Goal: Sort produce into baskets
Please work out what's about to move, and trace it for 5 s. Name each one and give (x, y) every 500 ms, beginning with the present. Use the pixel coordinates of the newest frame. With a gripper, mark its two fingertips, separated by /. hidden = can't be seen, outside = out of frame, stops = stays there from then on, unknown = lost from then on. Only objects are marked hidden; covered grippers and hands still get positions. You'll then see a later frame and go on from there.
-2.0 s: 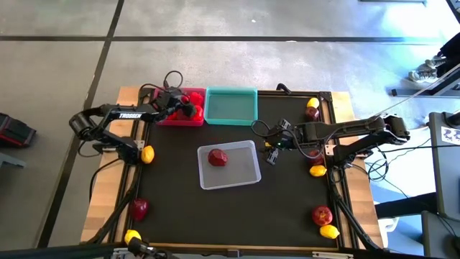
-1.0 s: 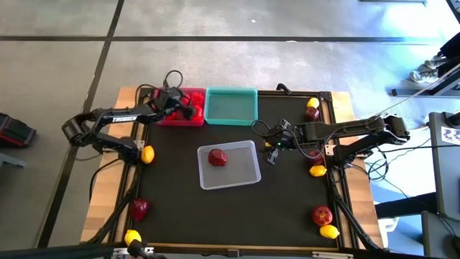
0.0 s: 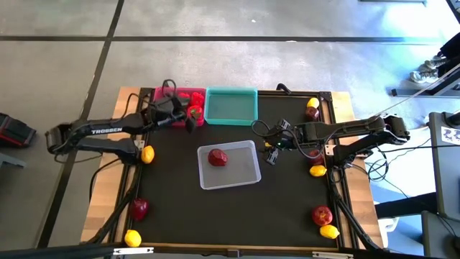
orange-yellow lemon: (147, 155) (147, 155) (147, 155) (147, 155) (147, 155) (147, 155) (147, 155) (147, 155) (148, 155) (149, 156) (159, 157)
left gripper: (192, 105)/(200, 121) (199, 120)/(203, 138) (206, 135)/(206, 155) (190, 145)/(196, 164) (174, 142)/(174, 160) (162, 143)/(162, 160) (153, 145)/(155, 162) (150, 147)/(152, 162) (149, 148)/(151, 163) (151, 150)/(152, 163) (160, 150)/(160, 163)

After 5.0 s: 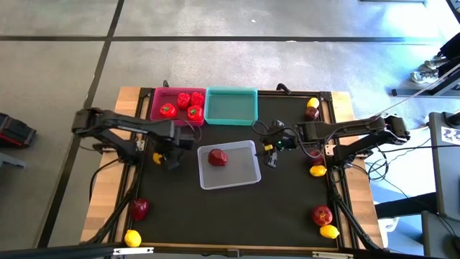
orange-yellow lemon: (159, 157) (183, 146) (201, 133) (209, 122) (212, 113) (215, 107) (216, 106) (218, 102) stops
left gripper: (160, 150)/(160, 163) (183, 139)/(181, 153) (198, 125)/(200, 141) (207, 115)/(210, 130) (210, 107)/(214, 120) (212, 101)/(218, 114) (209, 100)/(216, 116) (206, 102)/(214, 118) (208, 109)/(213, 124) stops
right gripper: (259, 142)/(255, 155) (257, 142)/(252, 153) (256, 139)/(252, 150) (256, 138)/(252, 148) (255, 137)/(251, 147) (256, 137)/(252, 147) (258, 134)/(255, 145) (270, 123)/(267, 136) (291, 109)/(286, 121) (308, 104)/(301, 117) (313, 106)/(304, 119)

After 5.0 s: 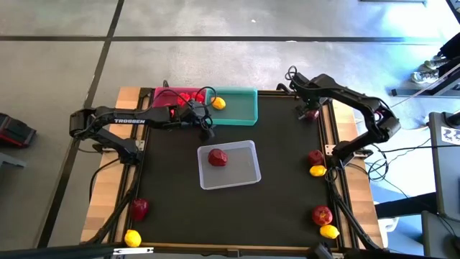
dark red apple: (311, 114) (311, 114) (312, 114) (311, 113) (305, 114) (282, 122) (256, 140) (242, 153) (236, 157) (238, 159) (243, 159)
left gripper: (209, 112)/(213, 127) (209, 112)/(213, 127) (209, 112)/(213, 127) (209, 112)/(213, 127) (209, 113)/(213, 128) (211, 119)/(213, 135) (211, 124)/(213, 140) (211, 129)/(211, 146) (202, 132)/(205, 149) (199, 134)/(202, 150) (199, 135)/(202, 150)
right gripper: (313, 106)/(304, 119) (316, 107)/(306, 120) (316, 108)/(308, 119) (316, 107)/(307, 119) (309, 108)/(300, 119) (281, 115)/(281, 129) (254, 133)/(257, 147) (239, 145)/(243, 160) (233, 150)/(238, 165) (236, 152)/(240, 167) (241, 151)/(244, 166)

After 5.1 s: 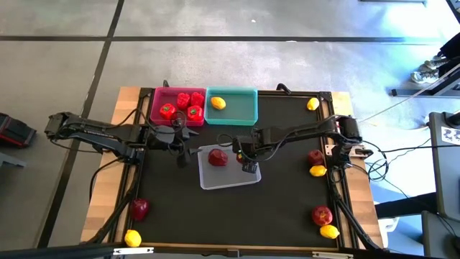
dark red apple: (244, 158) (245, 158) (244, 159) (248, 170) (244, 166) stops
right gripper: (242, 151)/(245, 166) (242, 149)/(245, 167) (239, 144)/(242, 162) (237, 133)/(239, 151) (253, 122)/(254, 139) (278, 108)/(277, 124) (296, 103)/(289, 117) (313, 98)/(304, 111) (316, 98)/(306, 110) stops

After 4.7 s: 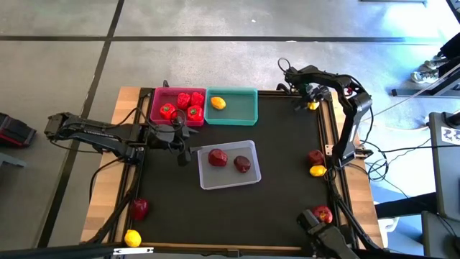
small yellow lemon: (313, 104) (313, 103) (313, 104) (311, 102) (306, 100) (288, 95) (266, 89) (256, 87) (250, 92) (249, 99) (251, 103)
right gripper: (317, 99)/(308, 109) (316, 97)/(307, 107) (316, 98)/(308, 108) (315, 97)/(306, 106) (310, 96)/(301, 104) (291, 91)/(283, 100) (268, 83)/(263, 95) (258, 82)/(253, 93) (251, 86)/(247, 98) (251, 93)/(246, 105) (255, 93)/(249, 107)

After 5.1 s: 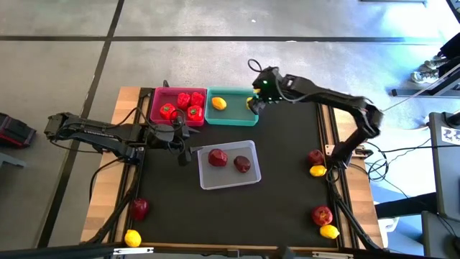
yellow lemon: (318, 170) (318, 170) (318, 170) (318, 170) (318, 170) hidden hidden (318, 170) (319, 172) (310, 176) hidden
right gripper: (256, 92)/(250, 107) (273, 117)/(271, 132) (279, 140)/(279, 156) (291, 160)/(297, 175) (303, 164)/(310, 179) (310, 163)/(316, 179) (313, 163)/(319, 178) (315, 164)/(320, 177) (316, 166)/(320, 178) (307, 170)/(312, 181) (287, 169)/(291, 180)

